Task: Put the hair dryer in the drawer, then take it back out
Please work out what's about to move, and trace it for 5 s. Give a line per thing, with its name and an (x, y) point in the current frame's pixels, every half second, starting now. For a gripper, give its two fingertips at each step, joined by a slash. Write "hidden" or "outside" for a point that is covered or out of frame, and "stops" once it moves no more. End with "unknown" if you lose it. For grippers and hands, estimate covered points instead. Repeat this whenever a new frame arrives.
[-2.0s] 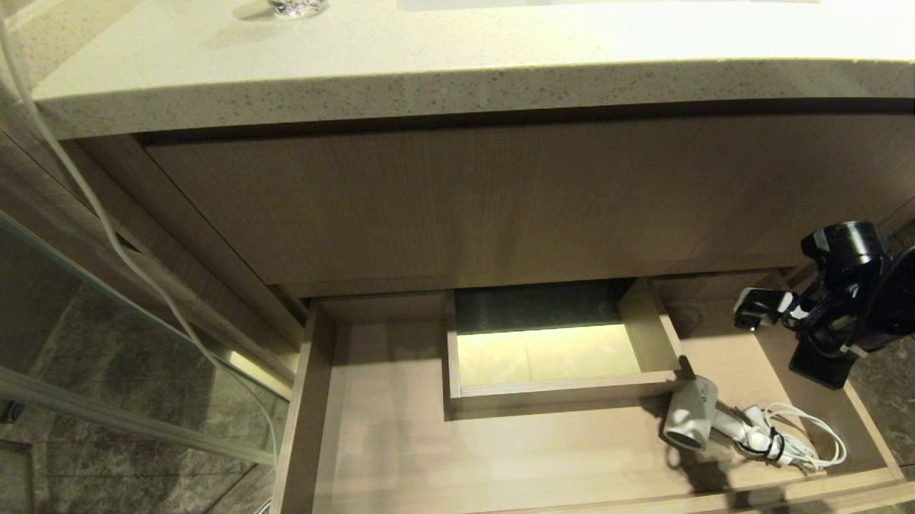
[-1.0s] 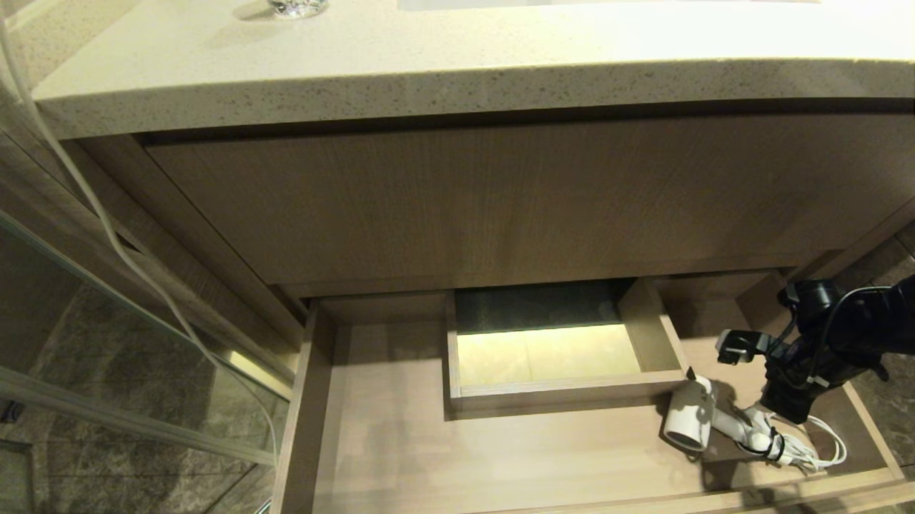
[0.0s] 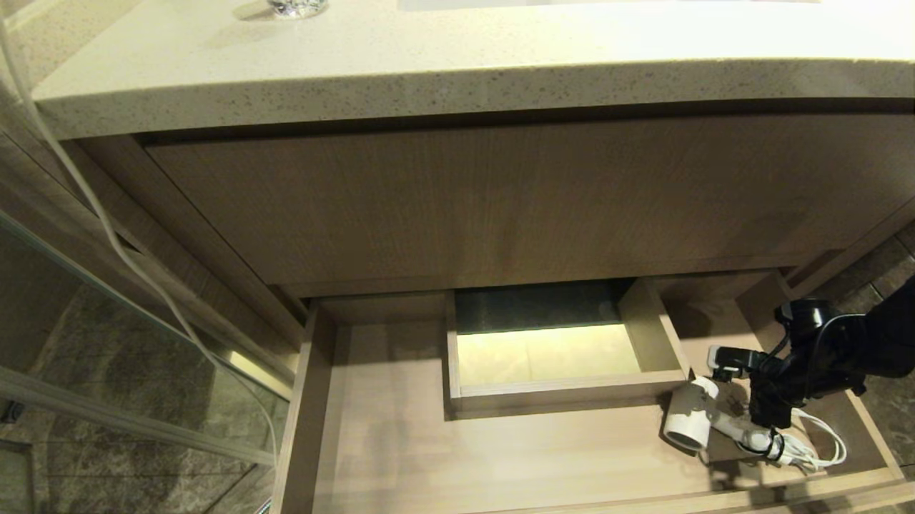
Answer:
robot's right gripper: (732, 418)/(735, 372) (737, 428)/(735, 377) (727, 433)/(726, 380) (720, 435)/(718, 383) (713, 434)/(712, 382) (712, 416)/(711, 393) (713, 382)/(713, 381) (716, 369)/(716, 368) (726, 367)/(726, 365) (743, 384)/(742, 377) (739, 415)/(735, 378)

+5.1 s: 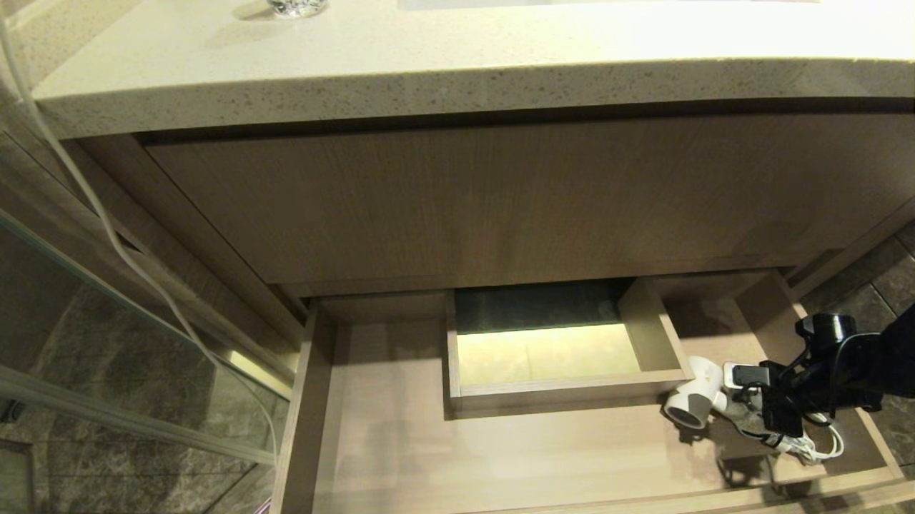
white hair dryer with cord: (736, 413) (736, 413) (736, 413) (736, 413) (736, 413) (736, 413) (735, 415) (736, 410) (742, 394) stops
robot's right gripper: (739, 417)/(735, 378) (737, 416)/(735, 368) (740, 433)/(737, 381) (732, 428)/(731, 376) (720, 431)/(718, 379) (717, 431)/(715, 379) (715, 414)/(715, 391) (718, 406)/(717, 387) (723, 388)/(723, 370) (729, 372)/(729, 370) (732, 384)/(732, 363)

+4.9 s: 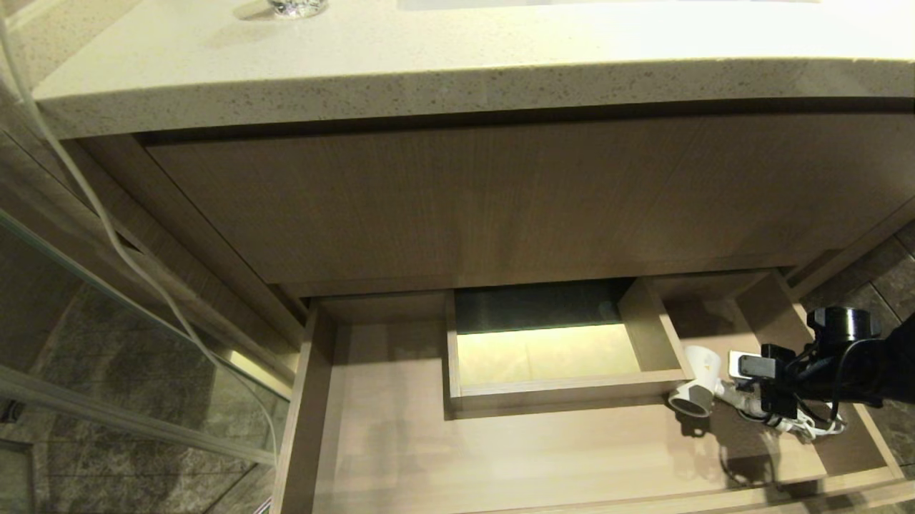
white hair dryer with cord: (741, 394) (741, 394) (741, 394) (741, 394) (740, 394) (738, 395) (737, 398) (737, 400) (740, 395) (745, 387) (753, 378)
robot's right gripper: (732, 381)/(732, 365) (736, 400)/(736, 360) (734, 415)/(733, 367) (730, 426)/(729, 375) (721, 420)/(722, 371) (711, 419)/(714, 372) (710, 409)/(711, 380) (712, 399)/(713, 383) (713, 392)/(714, 376) (719, 381)/(720, 364) (724, 373)/(726, 355)

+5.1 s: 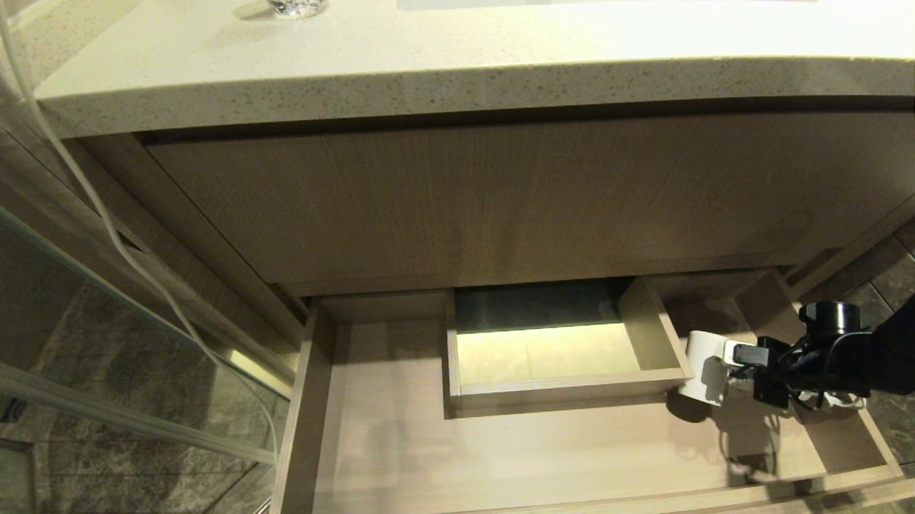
white hair dryer with cord: (755, 376) (760, 367) (766, 361) (777, 356) (799, 351) (833, 343) (886, 319) (906, 297) hidden hidden hidden
robot's right gripper: (726, 372)/(727, 354) (730, 367)/(731, 349) (734, 361)/(735, 343) (745, 354)/(747, 335) (773, 350)/(774, 329) (807, 341)/(809, 318) (885, 317)/(894, 288) outside outside outside outside

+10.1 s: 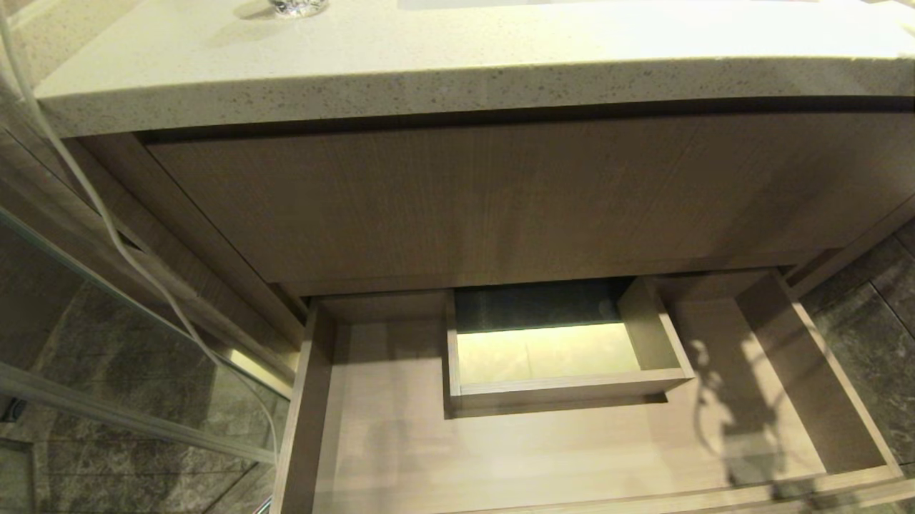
light wooden drawer: (575, 414) (575, 414) (575, 414) (575, 414) (575, 414) (575, 414) (575, 414) (575, 414) (567, 396) (556, 370) (546, 347)
robot's right gripper: outside outside outside outside outside outside outside outside (890, 501)/(891, 500) (861, 459)/(862, 458) (817, 388)/(818, 387)

